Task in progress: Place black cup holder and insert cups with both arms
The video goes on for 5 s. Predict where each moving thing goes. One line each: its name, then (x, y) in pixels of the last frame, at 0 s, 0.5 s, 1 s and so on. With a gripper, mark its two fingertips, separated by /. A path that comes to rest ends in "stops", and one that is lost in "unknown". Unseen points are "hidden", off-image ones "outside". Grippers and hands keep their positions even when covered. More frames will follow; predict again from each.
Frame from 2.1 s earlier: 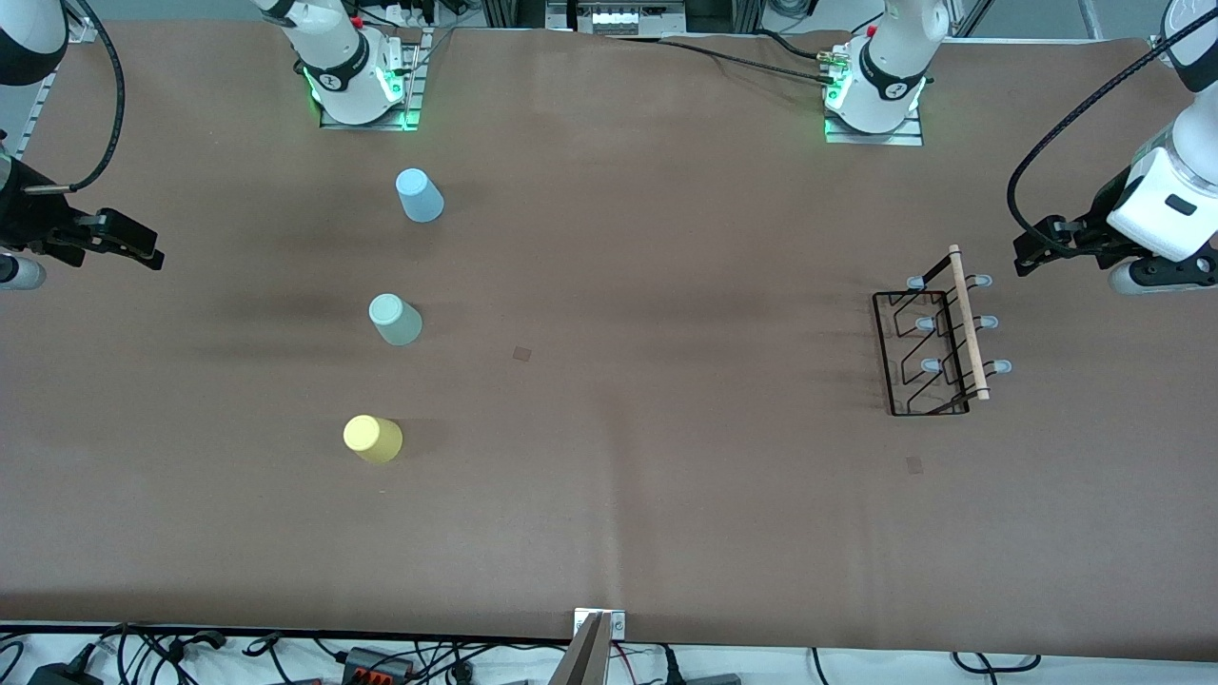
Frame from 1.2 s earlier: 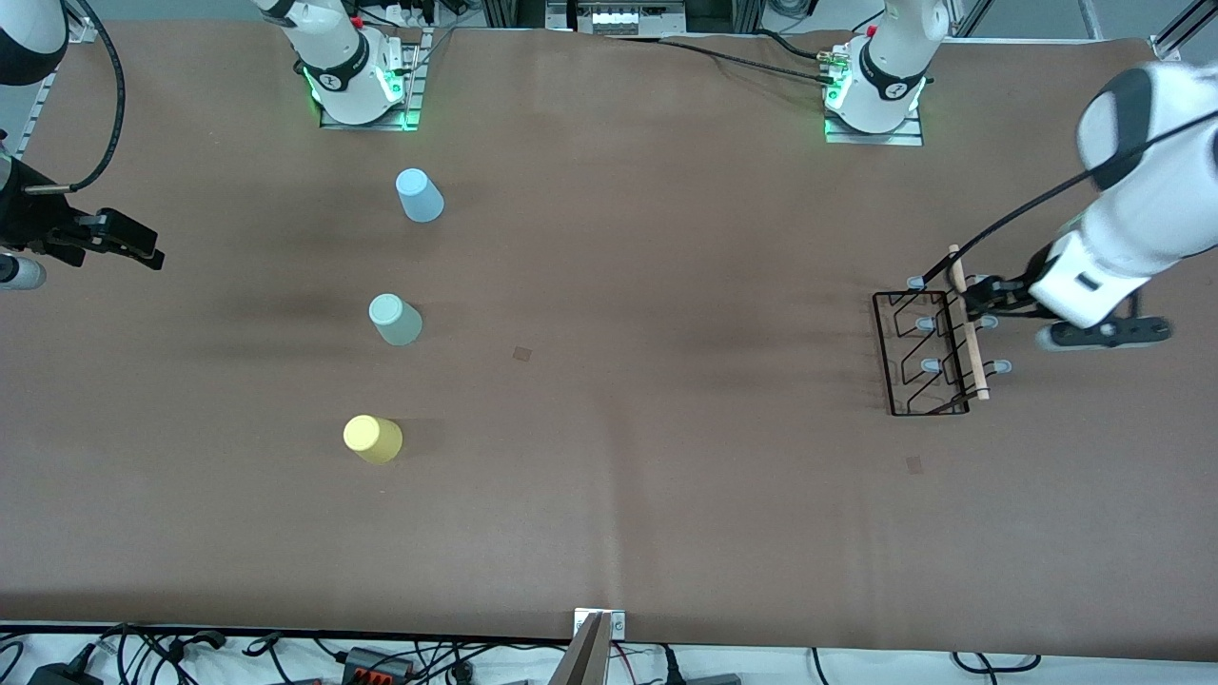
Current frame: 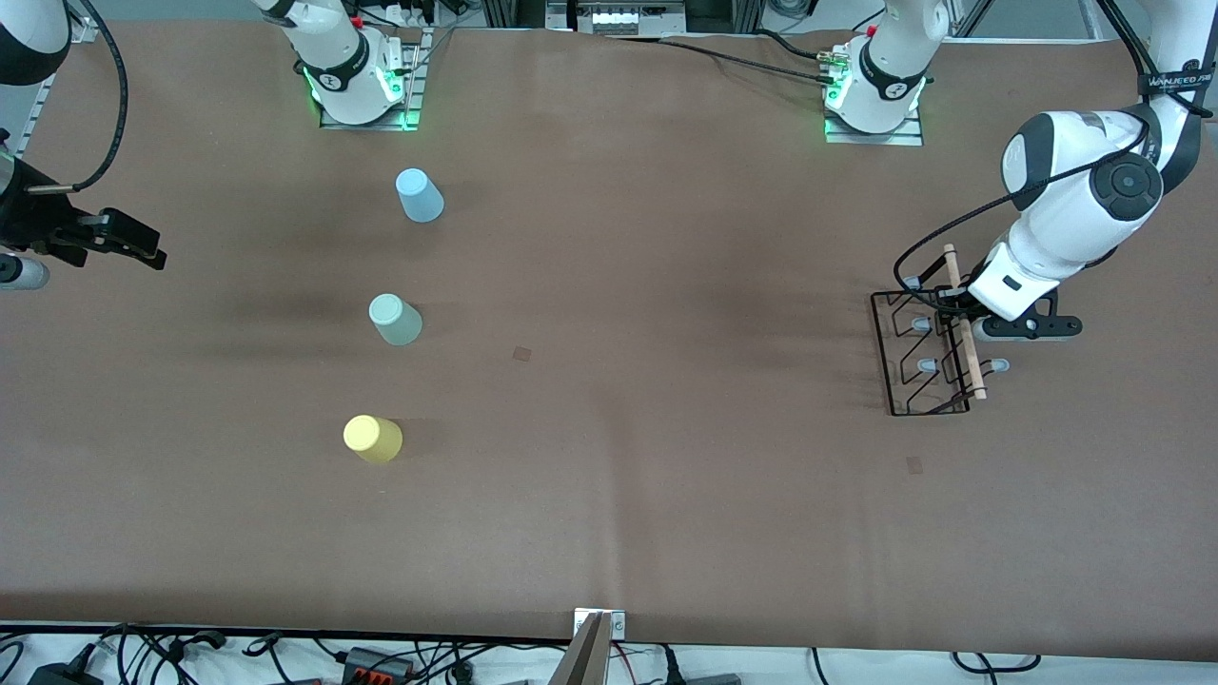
black wire cup holder with wooden handle: (936, 339) (921, 335) (825, 314) (709, 296) (633, 284) (616, 282) stops
robot's left gripper: (942, 320)/(966, 320) (939, 316)/(949, 316) (839, 284)/(849, 285) (676, 238)/(686, 240) (613, 257)/(623, 258) (597, 261)/(606, 261) (596, 263)/(605, 262) (594, 266)/(612, 266) (617, 285)/(672, 279) (753, 312)/(819, 310) (991, 297)/(1068, 306)
robot's right gripper: (87, 260)/(160, 263) (87, 260)/(160, 263) (87, 260)/(160, 263) (88, 261)/(161, 263) (103, 271)/(174, 274) (123, 289)/(191, 292) (163, 296)/(230, 294) (185, 300)/(252, 295) (188, 299)/(254, 294) (286, 317)/(342, 316) (338, 310)/(388, 314)

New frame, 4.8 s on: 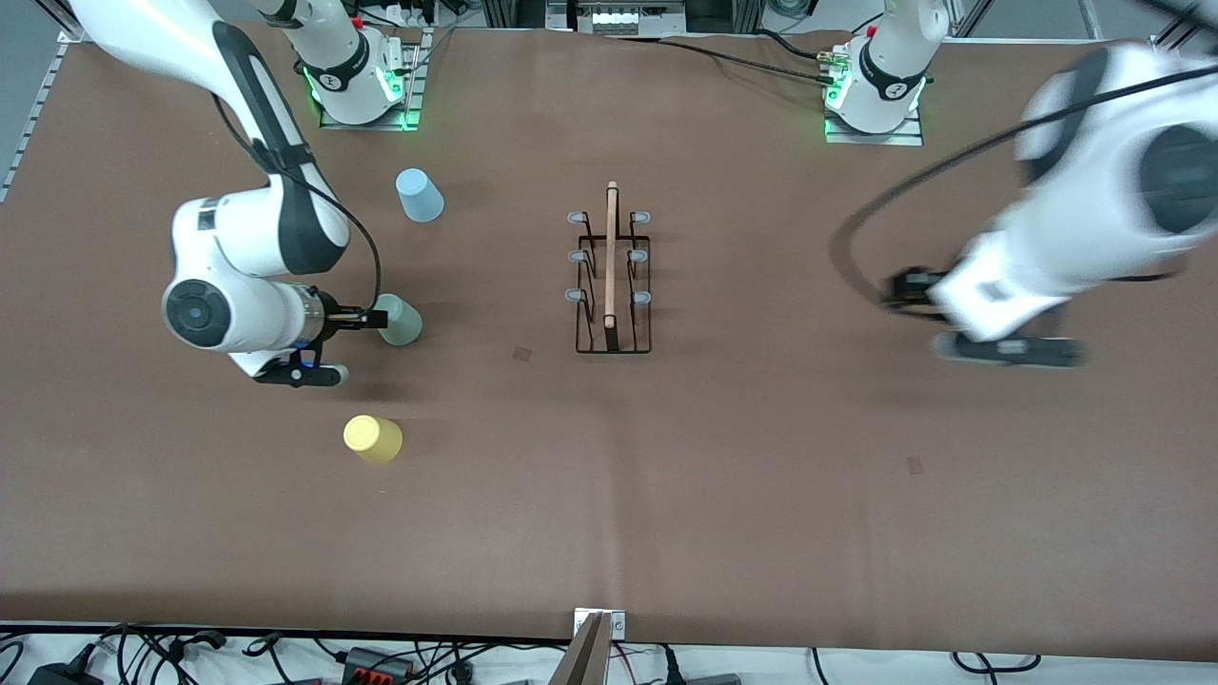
pale green cup: (396, 320) (396, 320) (396, 320) (396, 320) (420, 309) (555, 238) (576, 223) (580, 225) hidden (584, 230) (584, 230)
robot's left gripper: (891, 304)/(963, 310) (1034, 270)/(1113, 275) (1026, 271)/(1104, 269) stops
robot's right gripper: (324, 316)/(376, 319) (354, 303)/(402, 308) (364, 309)/(411, 313) (373, 308)/(406, 311) (390, 299)/(427, 299) (521, 221)/(560, 221) (545, 201)/(584, 201) (548, 203)/(587, 204) (552, 214)/(588, 215) (541, 227)/(595, 232) (396, 322)/(453, 337)

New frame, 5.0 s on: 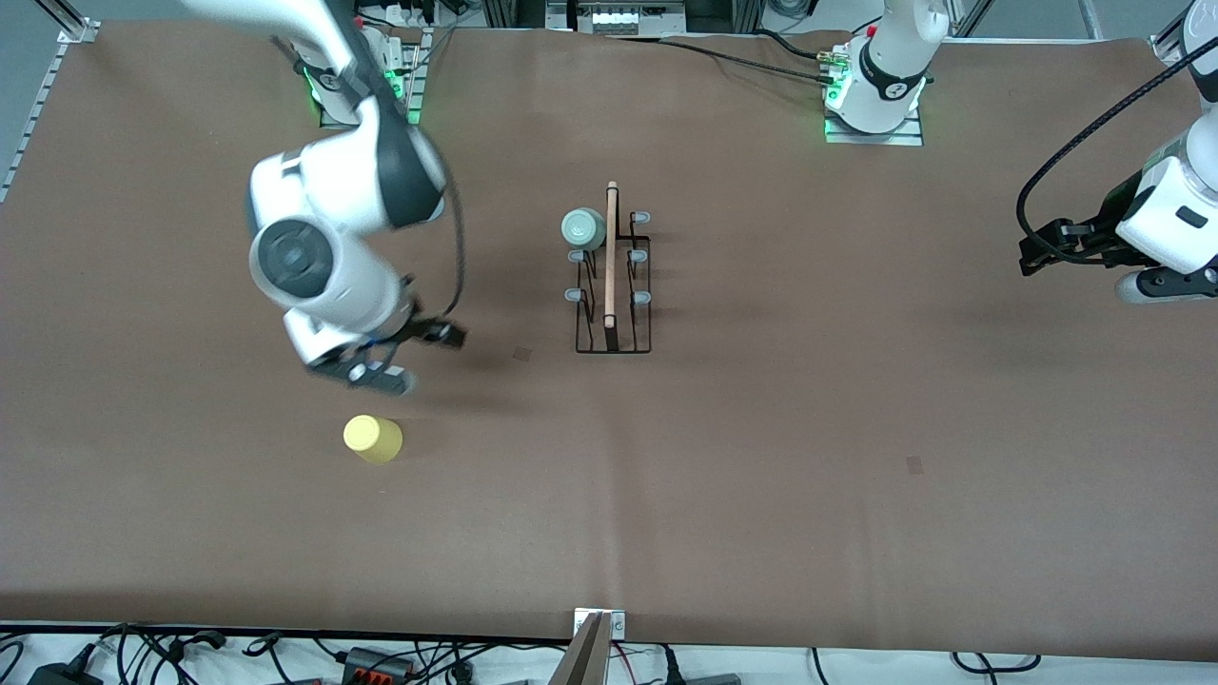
yellow cup: (373, 440) (373, 440) (373, 440) (374, 440) (382, 435) (433, 401) (553, 296) (570, 294) (579, 301) stops
robot's right gripper: (388, 330)/(445, 345) (320, 414)/(373, 427) (329, 429)/(380, 442) (334, 430)/(385, 438) (347, 431)/(382, 436) (403, 396)/(444, 395) (518, 288)/(561, 285) (536, 283)/(577, 281) (548, 288)/(588, 286) (555, 295)/(593, 293) (553, 302)/(599, 300)

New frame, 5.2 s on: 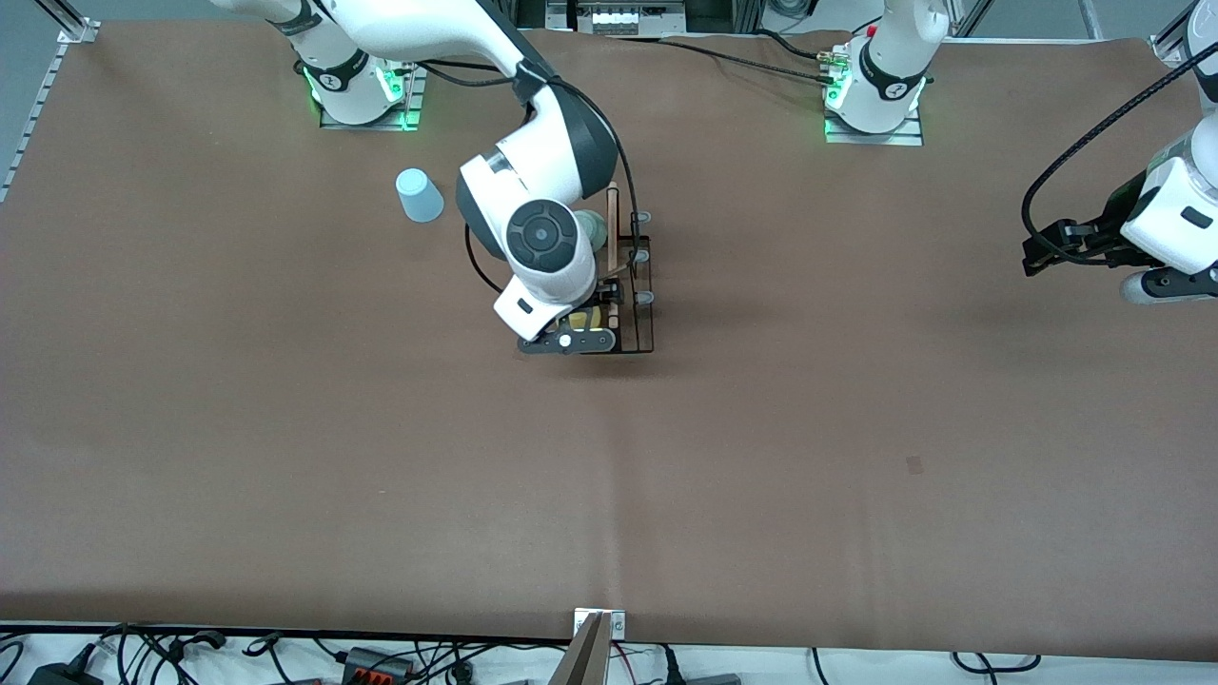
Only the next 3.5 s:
robot's right gripper: (545, 305)/(600, 303) (467, 320)/(531, 325) (337, 332)/(407, 339) (265, 345)/(336, 357) (108, 342)/(181, 350) (61, 328)/(134, 333) (80, 295)/(152, 299) (87, 263)/(158, 267)

